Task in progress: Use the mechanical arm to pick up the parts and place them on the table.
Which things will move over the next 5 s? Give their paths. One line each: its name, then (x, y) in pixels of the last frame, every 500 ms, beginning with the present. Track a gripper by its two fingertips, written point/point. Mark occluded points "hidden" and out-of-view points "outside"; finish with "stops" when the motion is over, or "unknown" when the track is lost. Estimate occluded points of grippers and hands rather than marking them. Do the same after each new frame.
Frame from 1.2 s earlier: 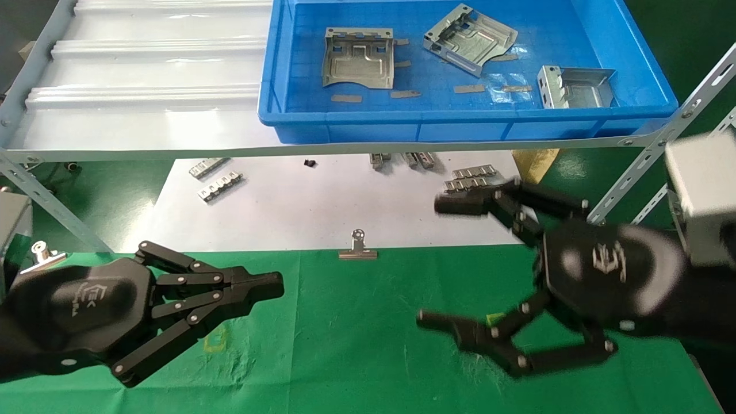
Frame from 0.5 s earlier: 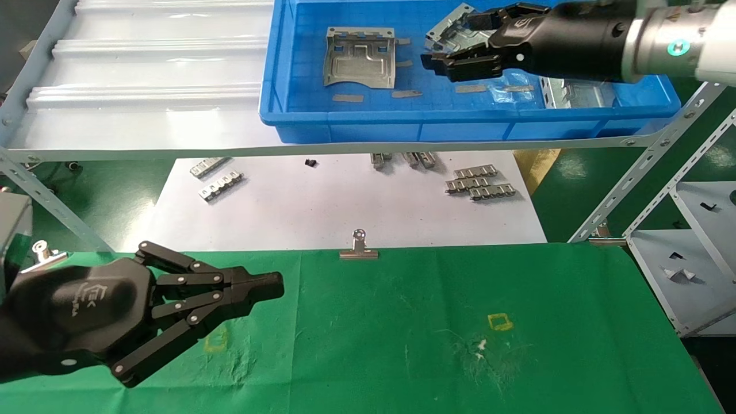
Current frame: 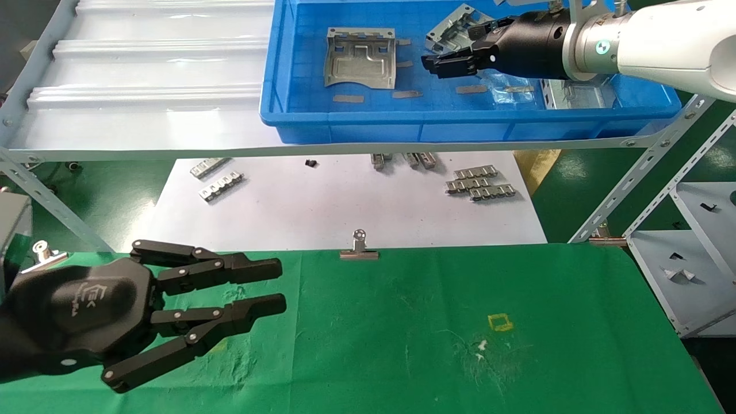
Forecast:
stamped metal bracket: (471, 39) (471, 39) (468, 39) (469, 32) (466, 14) (458, 21) (428, 85) (437, 219) (492, 296) (499, 305) (507, 315)
robot's left gripper: (292, 316)/(292, 297) (286, 338)/(287, 278) (274, 361)/(277, 262) (269, 369)/(273, 257) stops
robot's right gripper: (428, 75)/(462, 51) (428, 78)/(456, 62) (436, 75)/(448, 68) (439, 65)/(442, 63) (441, 53)/(443, 51) (437, 74)/(438, 71) (430, 142)/(430, 139) (457, 270)/(456, 267) (505, 342)/(504, 339) (514, 360)/(513, 357) (520, 357)/(519, 353)

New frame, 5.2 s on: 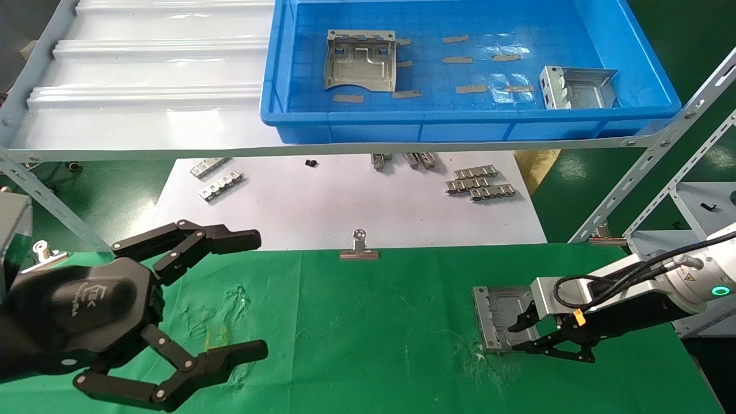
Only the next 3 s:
robot's right gripper: (510, 348)/(509, 340) (481, 327)/(477, 300) (467, 344)/(463, 295) (433, 350)/(433, 290) (419, 351)/(422, 282) (424, 367)/(428, 281) (436, 402)/(437, 292)

